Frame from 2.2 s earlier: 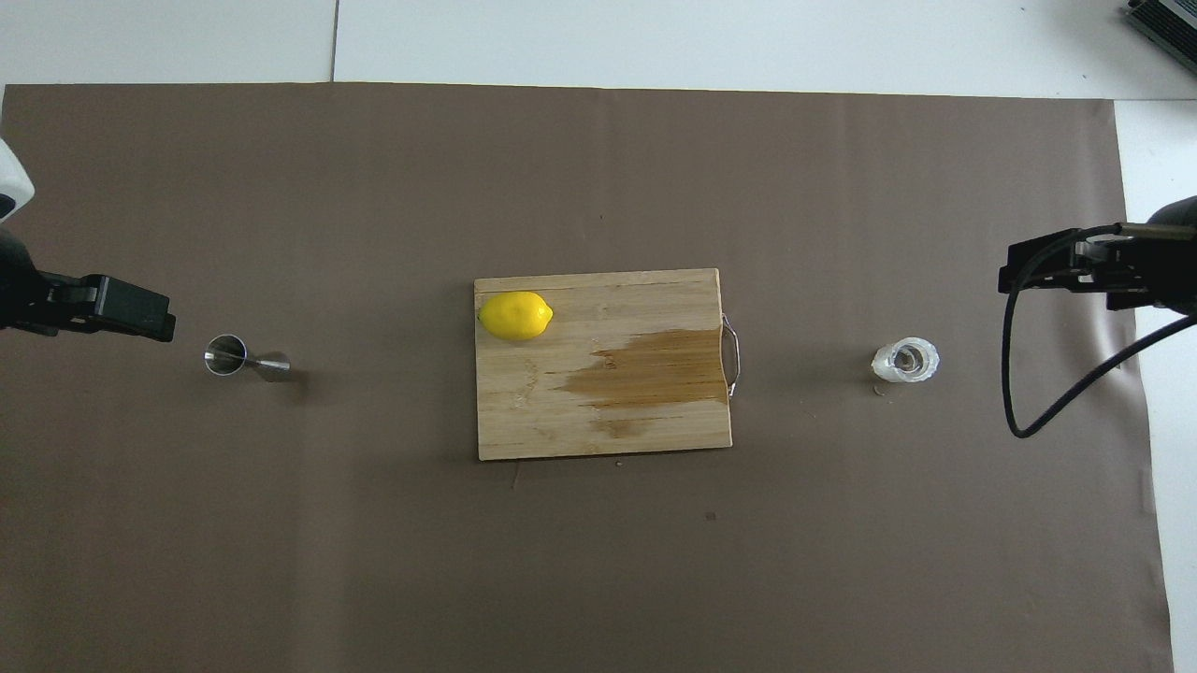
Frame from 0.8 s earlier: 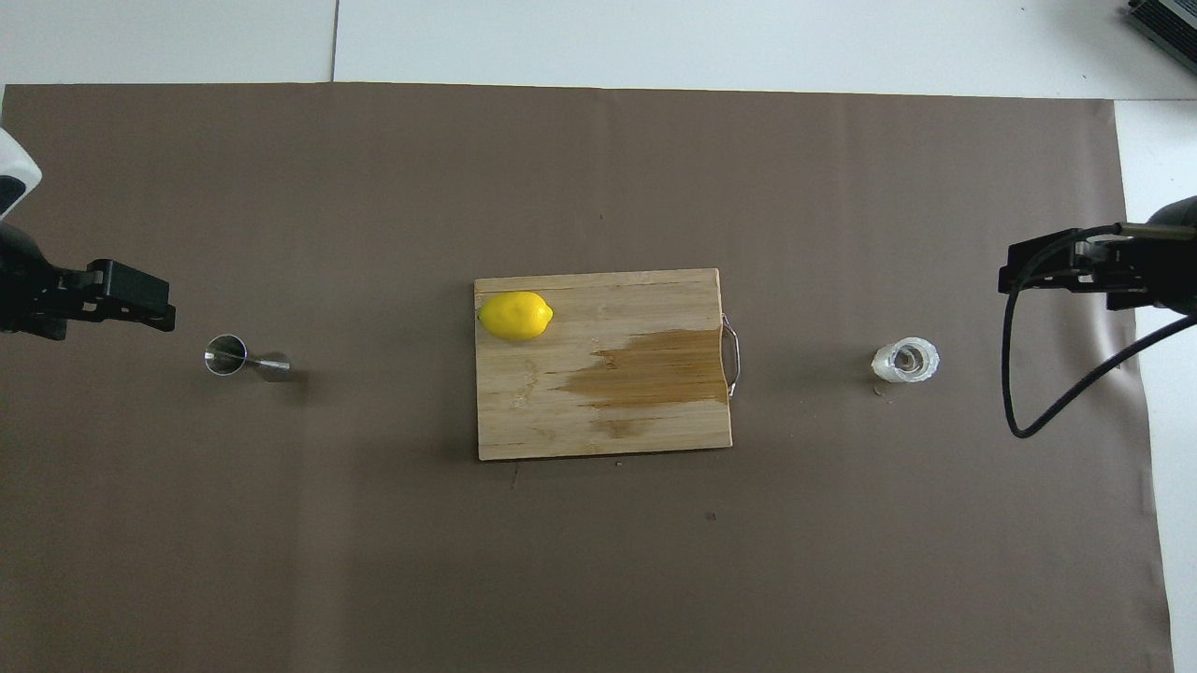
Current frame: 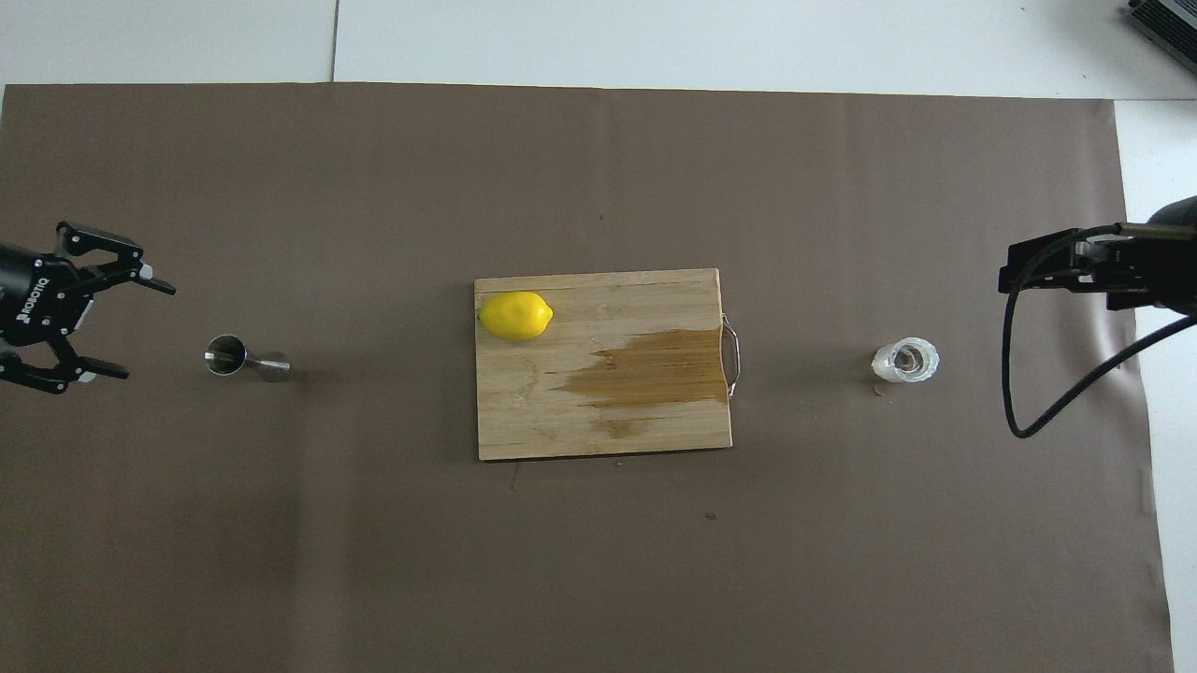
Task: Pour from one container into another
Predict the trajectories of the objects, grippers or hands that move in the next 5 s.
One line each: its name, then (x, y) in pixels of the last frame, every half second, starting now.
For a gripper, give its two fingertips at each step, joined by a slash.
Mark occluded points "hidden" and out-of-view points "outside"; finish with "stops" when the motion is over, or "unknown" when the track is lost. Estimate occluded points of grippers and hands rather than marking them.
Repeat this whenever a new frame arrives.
steel jigger: (245, 359) (245, 359) (245, 359) (245, 359) (245, 359) (245, 359) (245, 359) (245, 359) (245, 359) (245, 359) (267, 335)
robot's left gripper: (168, 290)/(126, 368) (192, 300)/(201, 379) (172, 321)/(203, 383) (191, 334)/(225, 390) (208, 340)/(242, 397) (221, 340)/(248, 384) (217, 338)/(244, 379) (216, 335)/(243, 377) (228, 334)/(251, 371) (229, 336)/(249, 367) (230, 318)/(249, 352)

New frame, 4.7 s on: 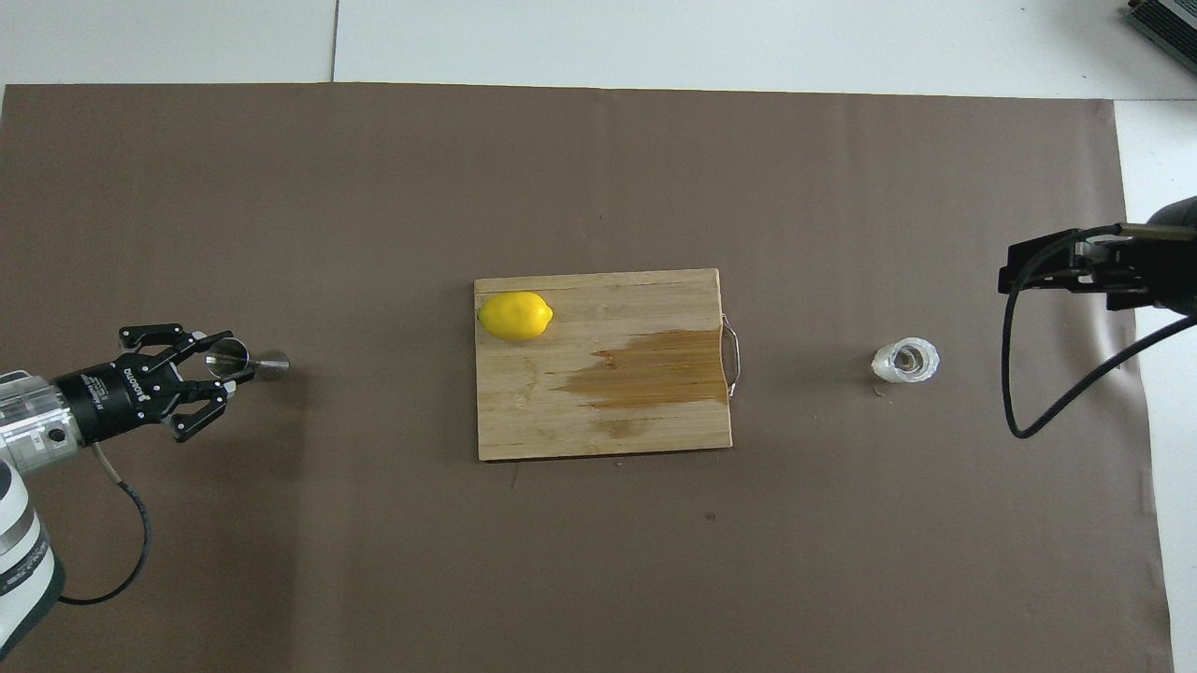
steel jigger: (245, 359) (281, 320) (425, 306) (550, 314) (626, 340) (671, 360) (678, 365) stops
robot's left gripper: (228, 336)/(248, 367) (247, 295)/(265, 332) (413, 273)/(428, 312) (551, 284)/(577, 318) (638, 325)/(667, 356) (667, 336)/(695, 365) (673, 340)/(704, 374) (663, 317)/(717, 376) (592, 245)/(652, 305) (463, 165)/(527, 226) (434, 127)/(489, 203)
robot's right gripper: (1122, 294)/(1018, 279) (1122, 294)/(1018, 279) (1123, 294)/(1018, 279) (1123, 294)/(1018, 279) (1123, 294)/(1018, 279) (1123, 294)/(1019, 279) (1124, 294)/(1019, 279) (1136, 294)/(1031, 277) (1131, 290)/(1025, 282) (1116, 286)/(1021, 320) (1051, 276)/(1009, 354)

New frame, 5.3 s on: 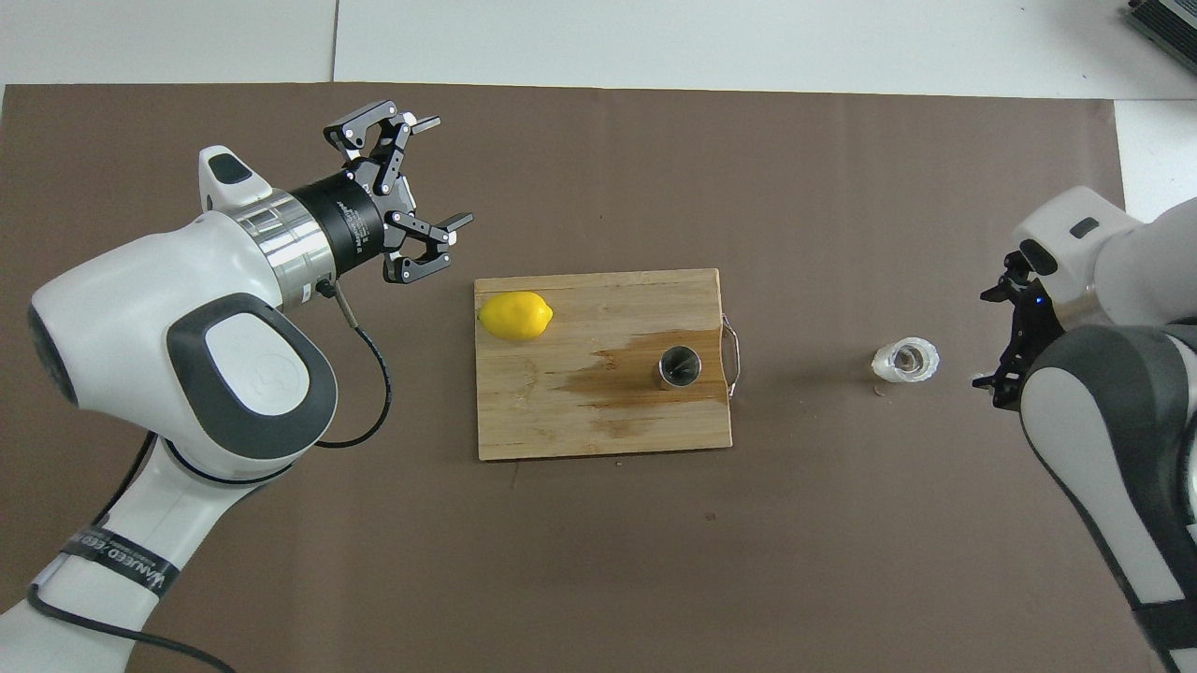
small clear glass: (905, 361) (905, 361) (905, 361) (905, 361) (905, 361) (905, 361) (902, 363) (904, 359) (908, 351) (911, 340) (911, 334)
robot's left gripper: (431, 120)/(462, 208) (406, 175)/(387, 256) (332, 211)/(290, 279) (273, 264)/(198, 300) (214, 304)/(124, 322) (220, 308)/(128, 322) (197, 298)/(103, 313) (174, 307)/(78, 325) (152, 318)/(51, 337) (153, 329)/(50, 347) (148, 330)/(45, 349)
robot's right gripper: (1003, 300)/(993, 381) (958, 315)/(969, 390) (922, 333)/(941, 401) (922, 335)/(941, 400) (910, 332)/(925, 396) (900, 335)/(913, 397) (901, 345)/(907, 383) (903, 343)/(907, 378) (907, 334)/(910, 369) (911, 322)/(913, 358) (914, 317)/(915, 354)

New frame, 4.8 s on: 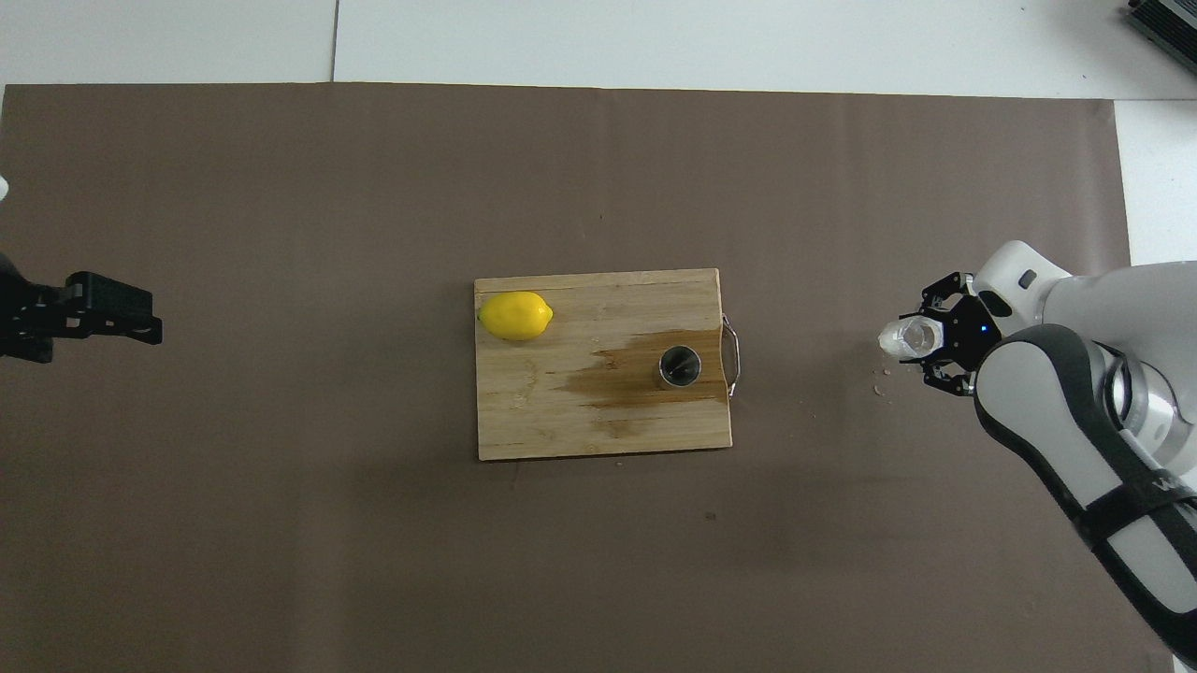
small clear glass: (911, 336) (911, 331) (884, 334) (845, 330) hidden hidden (735, 329) (735, 332) stops
robot's right gripper: (910, 321)/(911, 357) (914, 313)/(915, 352) (891, 317)/(892, 359) (854, 311)/(854, 355) (779, 305)/(781, 348) (746, 311)/(750, 353) (732, 314)/(738, 354) (724, 314)/(734, 354) stops

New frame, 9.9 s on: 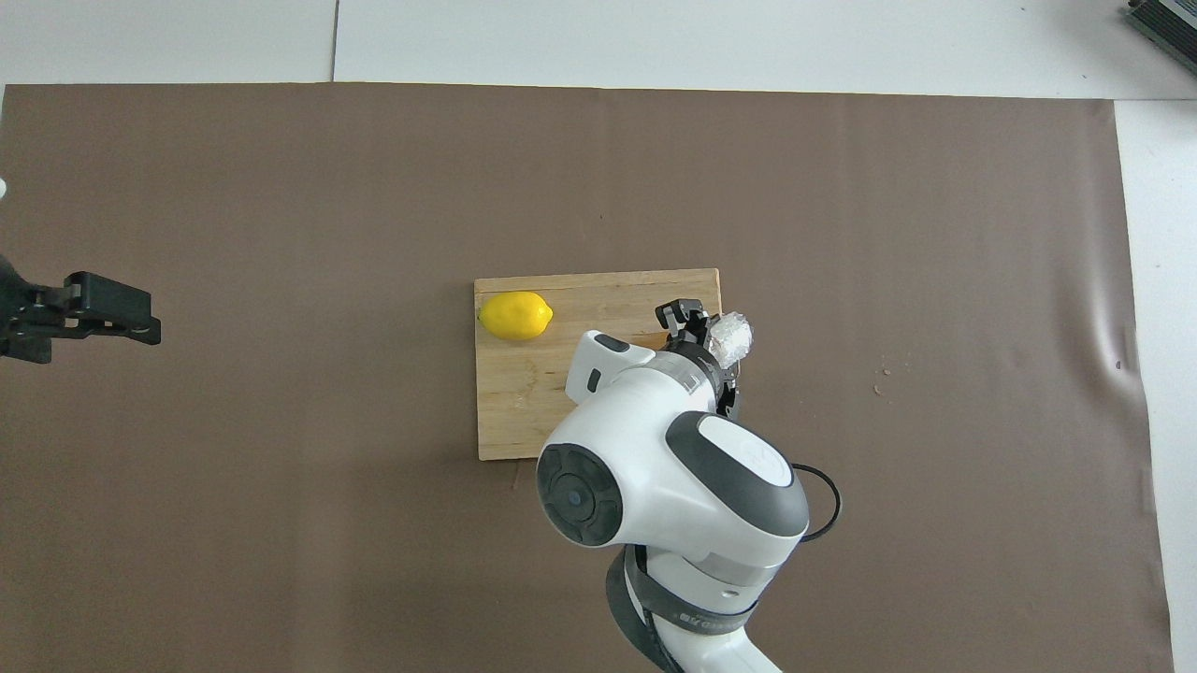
small clear glass: (726, 340) hidden hidden (875, 338) (913, 347) (928, 362) (928, 370) stops
robot's right gripper: (715, 320)/(731, 357) (744, 315)/(756, 354) (796, 312)/(804, 352) (858, 320)/(864, 359) (915, 329)/(922, 365) (933, 341)/(940, 376) (930, 353)/(937, 390) (939, 334)/(951, 400) (1018, 284)/(999, 362) (1057, 218)/(988, 288) (1081, 220)/(974, 231)

